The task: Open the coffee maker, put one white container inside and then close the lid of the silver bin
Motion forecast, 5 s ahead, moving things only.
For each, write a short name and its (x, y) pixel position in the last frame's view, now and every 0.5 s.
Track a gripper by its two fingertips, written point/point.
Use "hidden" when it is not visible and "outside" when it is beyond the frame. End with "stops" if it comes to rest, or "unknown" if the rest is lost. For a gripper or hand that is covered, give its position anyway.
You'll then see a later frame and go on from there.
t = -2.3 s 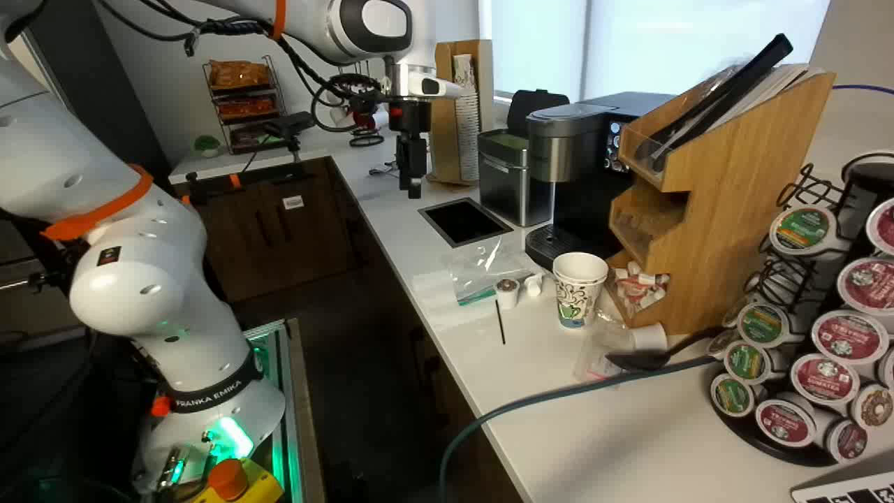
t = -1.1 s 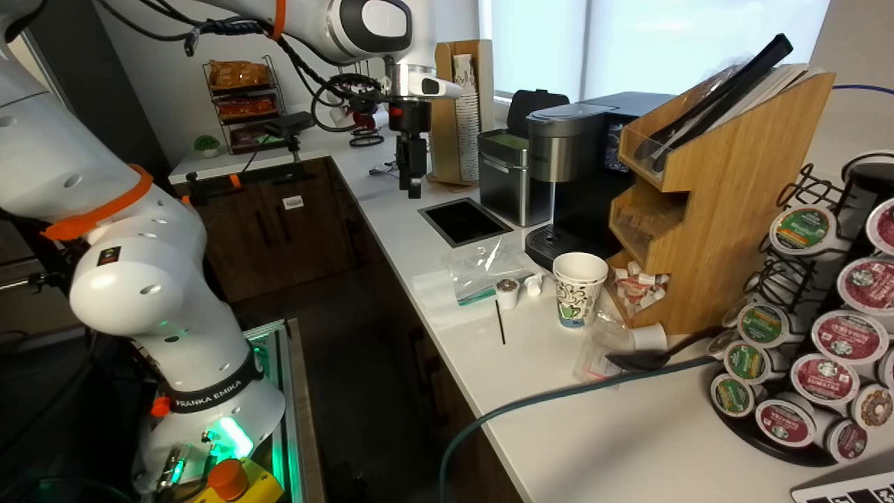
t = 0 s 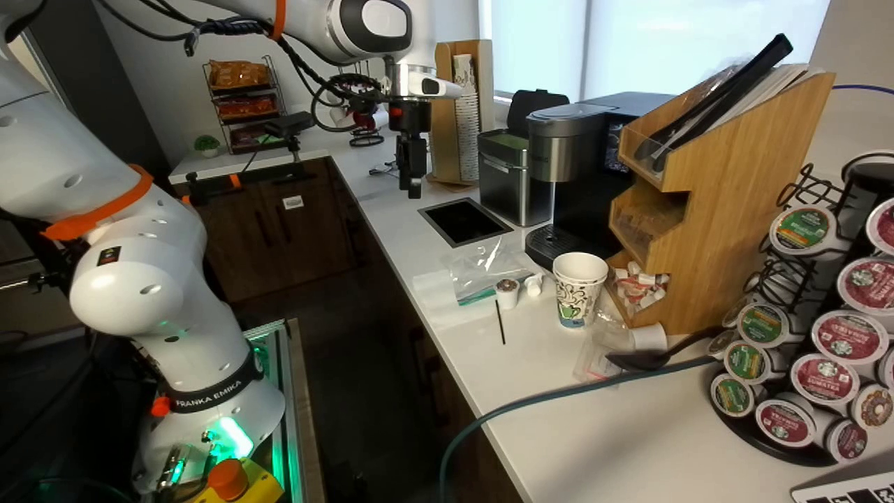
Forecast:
gripper: (416, 199)/(406, 191) (416, 199)/(407, 191) (442, 172)/(435, 163) (449, 157)/(443, 147) (462, 152)/(461, 131) (466, 152)/(470, 123) (483, 135)/(488, 101) (498, 120)/(508, 77) (501, 128)/(514, 84) (524, 129)/(539, 83) (537, 125)/(552, 79)

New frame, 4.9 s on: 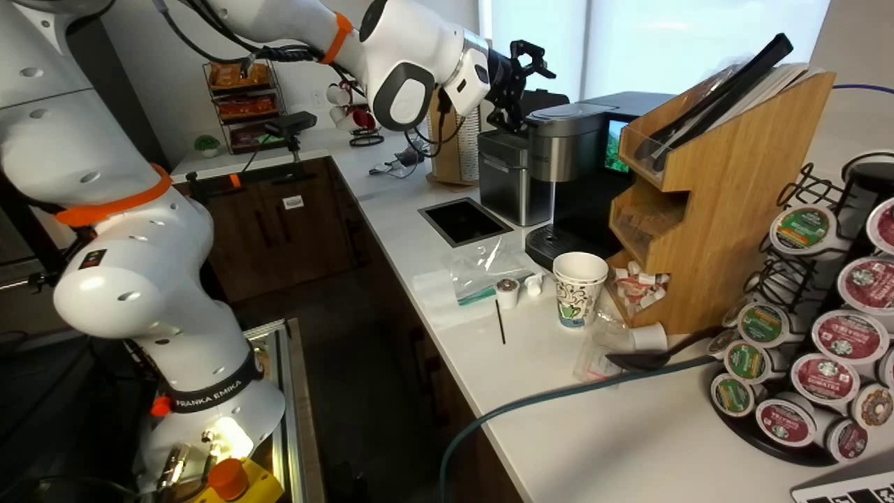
coffee maker lid: (567, 115) (567, 113) (567, 112) (587, 87) (591, 81) stops
gripper: (536, 126)/(551, 80) (541, 126)/(556, 81) (540, 120)/(552, 74) (546, 40)/outside (559, 67)/(559, 17) (537, 89)/(534, 53) (518, 76)/(515, 52) (509, 152)/(515, 132) (480, 201)/(492, 186) (486, 220)/(498, 205) (492, 264)/(503, 244)

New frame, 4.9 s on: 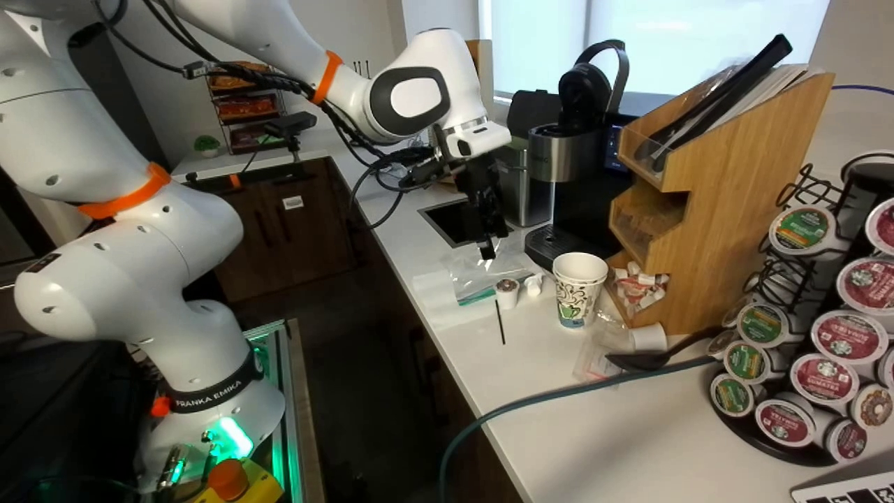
gripper: (492, 260)/(503, 240) (490, 282)/(502, 261) (506, 286)/(517, 264) (509, 297)/(518, 276) (509, 303)/(518, 282) (504, 304)/(513, 283) (503, 308)/(514, 284) (497, 303)/(509, 278) (496, 298)/(507, 276) (502, 296)/(512, 278) (505, 295)/(512, 281)

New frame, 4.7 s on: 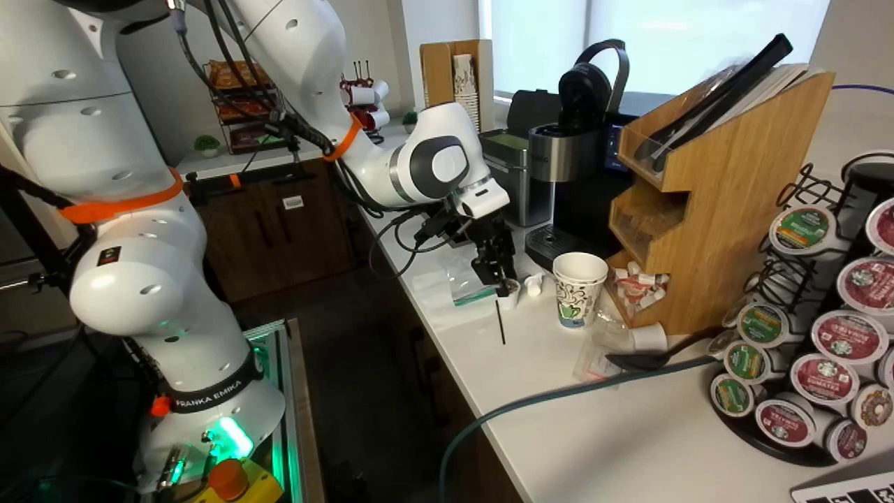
white coffee pod: (508, 293) (506, 288) (485, 253) (489, 206) (493, 155) (495, 82) (513, 54) (517, 54) (540, 51) (549, 81) (552, 80)
gripper: (505, 295)/(512, 281) (503, 289)/(510, 275) (484, 247)/(488, 238) (477, 221)/(480, 214) (493, 146)/(495, 142) (495, 62)/(493, 65) (522, 40)/(515, 44) (523, 38)/(516, 42) (553, 36)/(540, 40) (561, 69)/(547, 71) (561, 65)/(547, 67)

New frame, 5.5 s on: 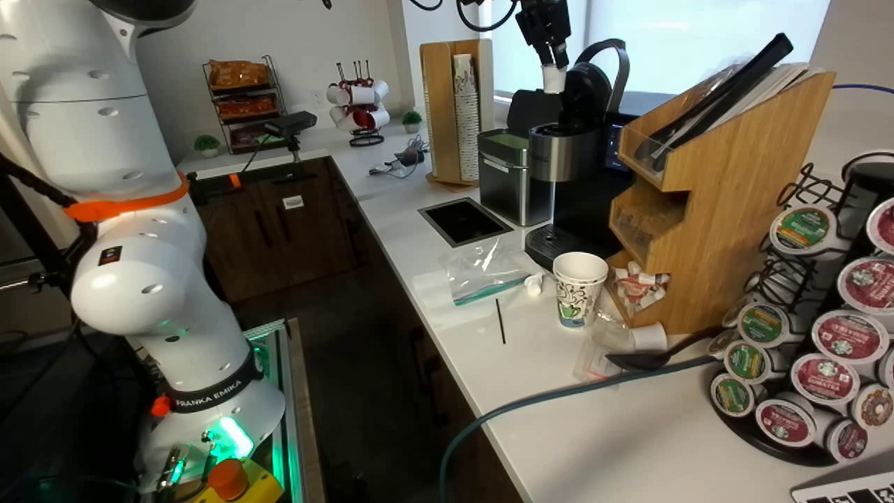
white coffee pod: (555, 78) (554, 91) (553, 104) (552, 115) (556, 118) (556, 125) (557, 131) stops
gripper: (565, 67)/(552, 67) (568, 89)/(555, 88) (567, 103)/(554, 103) (561, 106)/(548, 105) (565, 107)/(554, 106) (564, 119)/(552, 116) (559, 111)/(540, 108) (529, 113)/(504, 117) (531, 89)/(506, 97) (537, 79)/(513, 87) (548, 68)/(523, 75)

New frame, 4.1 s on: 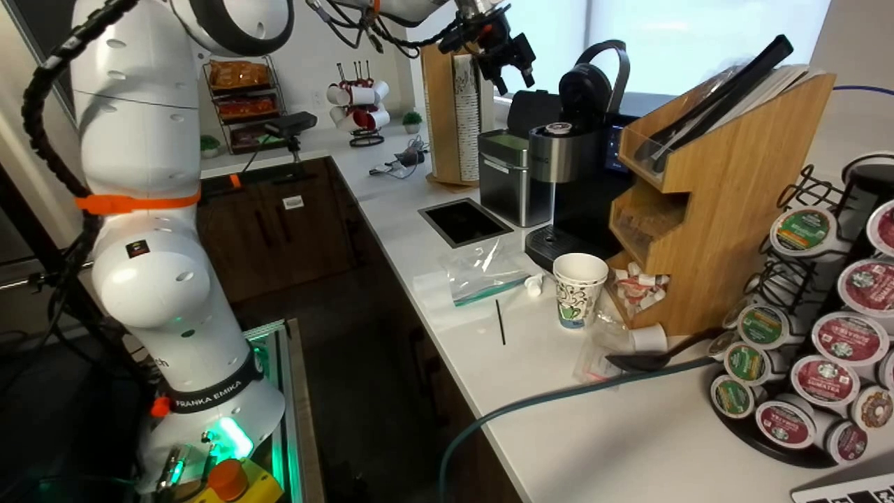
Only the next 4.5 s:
silver bin lid: (536, 112) (536, 112) (536, 112) (536, 112) (536, 112) (536, 112) (536, 112) (533, 115) (525, 125) (518, 135)
gripper: (532, 85)/(507, 94) (537, 79)/(513, 87) (550, 69)/(525, 76) (557, 70)/(532, 76) (569, 60)/(544, 61) (573, 73)/(551, 68) (571, 82)/(552, 73) (567, 94)/(551, 84) (549, 109)/(536, 97) (538, 106)/(524, 93)

